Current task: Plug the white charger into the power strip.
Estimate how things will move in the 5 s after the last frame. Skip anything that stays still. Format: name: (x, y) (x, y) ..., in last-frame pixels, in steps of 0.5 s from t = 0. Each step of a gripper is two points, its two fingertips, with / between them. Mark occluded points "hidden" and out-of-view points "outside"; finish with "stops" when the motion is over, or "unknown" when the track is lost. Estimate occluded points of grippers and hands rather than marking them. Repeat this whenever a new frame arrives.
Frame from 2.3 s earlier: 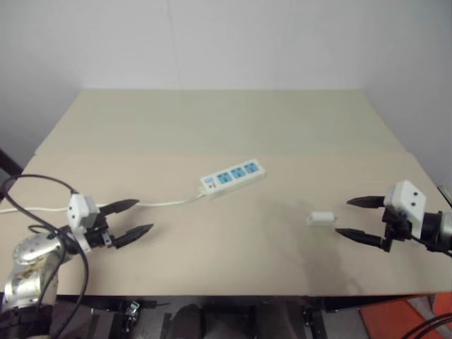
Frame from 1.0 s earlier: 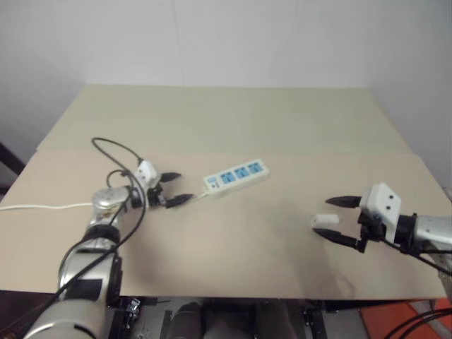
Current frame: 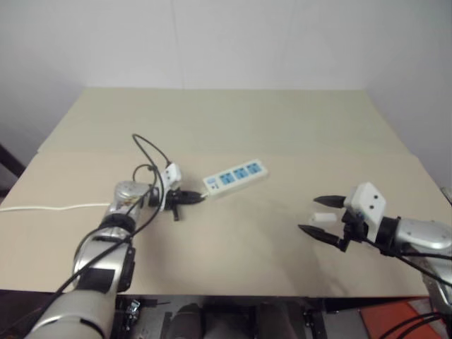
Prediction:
white power strip with blue sockets: (235, 178) (228, 198) (225, 208) (227, 207) (228, 207) (230, 203) (232, 212) (239, 218) (239, 218) (239, 218) (240, 221)
white charger: (323, 219) (323, 219) (323, 219) (323, 219) (323, 219) (323, 219) (323, 219) (323, 219) (323, 219) (314, 213) (264, 190)
left gripper: (202, 194)/(205, 198) (191, 214)/(194, 224) (187, 210)/(194, 232) (196, 202)/(205, 228) (201, 201)/(210, 226) (203, 199)/(210, 220) (206, 204)/(210, 228) (211, 206)/(215, 232) stops
right gripper: (314, 199)/(298, 225) (307, 202)/(292, 226) (305, 203)/(290, 226) (310, 204)/(294, 226) (315, 203)/(298, 225) (316, 200)/(298, 222) (323, 191)/(317, 222) (321, 201)/(319, 233) (319, 208)/(317, 229) (309, 207)/(307, 220) (258, 178)/(256, 189)

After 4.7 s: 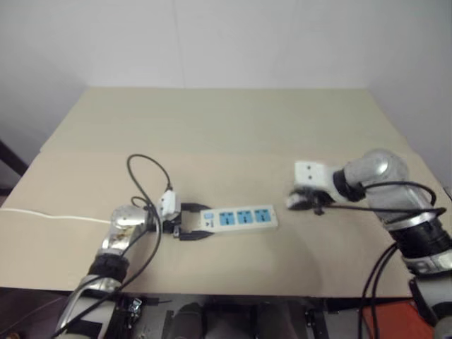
white power strip with blue sockets: (239, 219) (242, 223) (242, 227) stops
white charger: (296, 201) (243, 183) (231, 201) (230, 206) (230, 210) (229, 213) (228, 215) stops
left gripper: (211, 208)/(214, 233) (214, 209)/(215, 235) (215, 214)/(215, 239) (215, 214)/(215, 239) (215, 214)/(215, 239) (215, 214)/(215, 239) (214, 215)/(215, 239) (214, 215)/(215, 242) (213, 215)/(215, 245) (201, 212)/(200, 244) (150, 211)/(154, 244)
right gripper: (290, 194)/(288, 208) (237, 168)/(234, 177) (225, 189)/(221, 198) (223, 196)/(221, 206) (222, 200)/(220, 210) (222, 203)/(220, 214) (220, 205)/(219, 216) (226, 202)/(224, 220) (232, 200)/(229, 223) (257, 199)/(254, 226) (316, 202)/(311, 232)

